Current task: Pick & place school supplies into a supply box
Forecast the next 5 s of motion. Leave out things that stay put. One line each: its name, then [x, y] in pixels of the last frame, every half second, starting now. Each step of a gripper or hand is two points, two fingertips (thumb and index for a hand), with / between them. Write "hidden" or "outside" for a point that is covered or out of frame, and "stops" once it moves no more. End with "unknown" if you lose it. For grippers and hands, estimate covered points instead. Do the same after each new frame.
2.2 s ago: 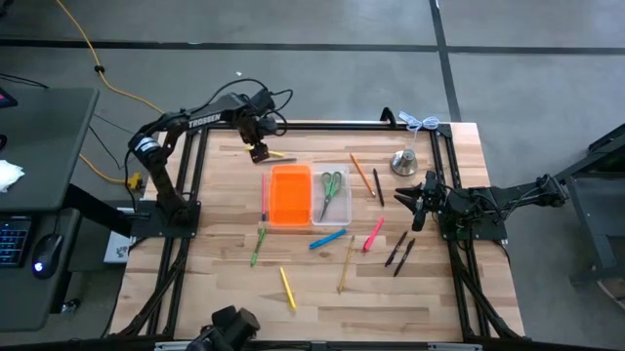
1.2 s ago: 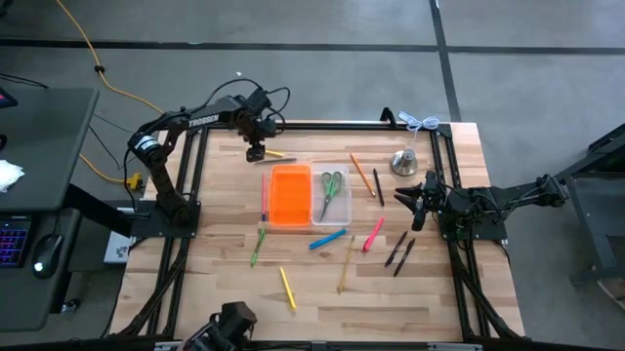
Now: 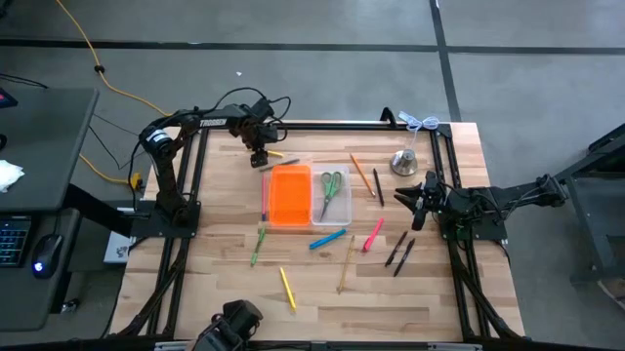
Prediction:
yellow pen: [264, 151] [264, 151] [265, 152] [292, 153] [319, 154] [338, 158] stops
robot's left gripper: [263, 148]/[265, 161] [262, 148]/[264, 161] [262, 149]/[264, 158] [263, 148]/[264, 150] [266, 130]/[266, 131] [280, 124]/[281, 127] [312, 136]/[312, 137] [334, 125]/[335, 128] [338, 122]/[342, 129] [345, 129]/[349, 139] [344, 136]/[349, 145]

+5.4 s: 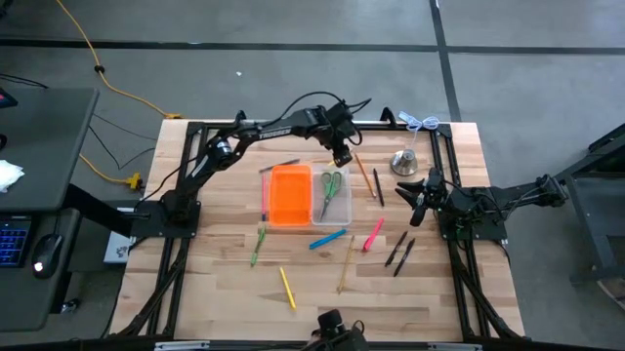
hand on the left: outside outside outside outside outside outside [269, 341]/[264, 332] [263, 337]/[257, 326] [258, 339]/[252, 330] [255, 342]/[248, 335] [257, 347]/[249, 343]
robot's left gripper: [343, 145]/[347, 154] [343, 151]/[346, 160] [339, 152]/[343, 161] [339, 150]/[343, 158] [341, 143]/[345, 152] [323, 148]/[328, 157] [289, 140]/[296, 147] [288, 142]/[292, 151] [286, 145]/[291, 153] [283, 135]/[288, 143] [284, 128]/[289, 135]
robot's right gripper: [394, 189]/[396, 185] [394, 189]/[396, 185] [395, 189]/[396, 185] [395, 189]/[396, 185] [395, 189]/[396, 185] [395, 189]/[396, 185] [395, 189]/[396, 185] [395, 189]/[396, 185] [399, 176]/[401, 172] [394, 168]/[396, 165] [367, 160]/[370, 155]

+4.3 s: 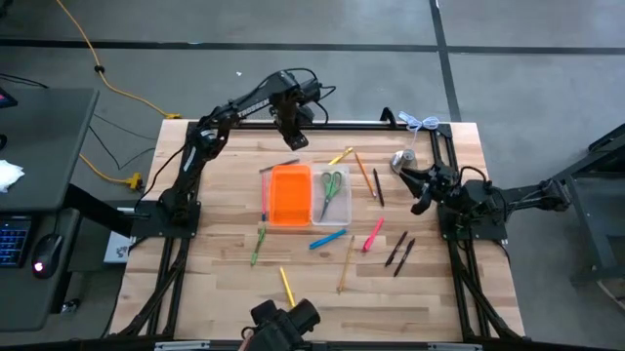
hand on the right: outside outside outside outside [387, 348]/[392, 342] [382, 346]/[387, 339] [376, 341]/[380, 334] [367, 334]/[371, 328] [366, 333]/[369, 325] [364, 331]/[367, 323] [364, 330]/[366, 321]
robot's left gripper: [285, 138]/[290, 147] [283, 131]/[289, 139] [280, 122]/[286, 129] [286, 109]/[291, 116] [281, 99]/[288, 106] [286, 95]/[292, 104] [264, 114]/[272, 121] [246, 133]/[254, 139] [247, 137]/[255, 143] stops
robot's right gripper: [398, 172]/[400, 169] [378, 164]/[380, 159] [360, 154]/[362, 149] [349, 149]/[350, 144] [347, 153]/[347, 149] [345, 158]/[344, 154] [342, 155]/[341, 151] [342, 156]/[340, 152] [345, 155]/[343, 152] [344, 158]/[342, 154] [342, 158]/[342, 157]

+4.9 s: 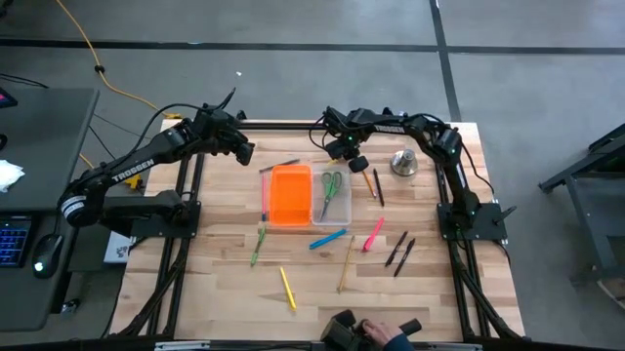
yellow pen: [339, 157] [337, 150] [334, 143] [332, 137] [329, 152] [326, 167] [324, 177] [324, 182] [326, 186] [329, 194] [330, 198]
robot's left gripper: [246, 139]/[254, 145] [246, 140]/[254, 146] [242, 146]/[250, 152] [238, 156]/[246, 162] [234, 161]/[242, 167] [233, 162]/[241, 168] [232, 162]/[240, 169] [235, 161]/[241, 169] [228, 159]/[232, 169] stops
robot's right gripper: [343, 159]/[342, 157] [343, 155]/[343, 155] [338, 144]/[338, 143] [339, 138]/[339, 138] [334, 155]/[334, 154] [331, 176]/[331, 175] [330, 181]/[331, 181] [330, 185]/[330, 185] [327, 189]/[327, 189] [332, 200]/[332, 199] [331, 206]/[332, 206]

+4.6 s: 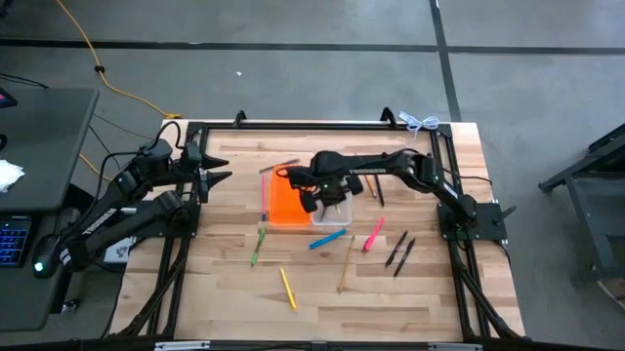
robot's right gripper: [335, 204]/[335, 204] [333, 207]/[334, 207] [330, 207]/[336, 205] [328, 202]/[337, 198] [338, 187]/[346, 183] [343, 172]/[352, 168] [363, 156]/[371, 152] [389, 178]/[398, 176] [378, 182]/[387, 180] [367, 179]/[375, 177] [373, 177]/[380, 174]

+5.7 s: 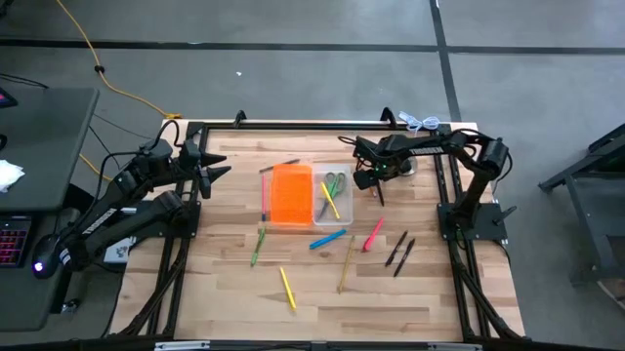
black pen: [379, 187] [379, 187] [381, 187] [379, 182] [371, 172] [352, 175] [342, 183] [337, 185] [334, 189] [332, 195] [332, 197]
robot's right gripper: [374, 185]/[382, 182] [377, 184]/[382, 183] [379, 183]/[380, 183] [376, 175]/[376, 175] [370, 165]/[371, 165] [344, 163]/[344, 163] [337, 174]/[338, 174] [331, 171]/[331, 171] [328, 178]/[328, 178] [325, 186]/[326, 186] [326, 187]/[327, 187]

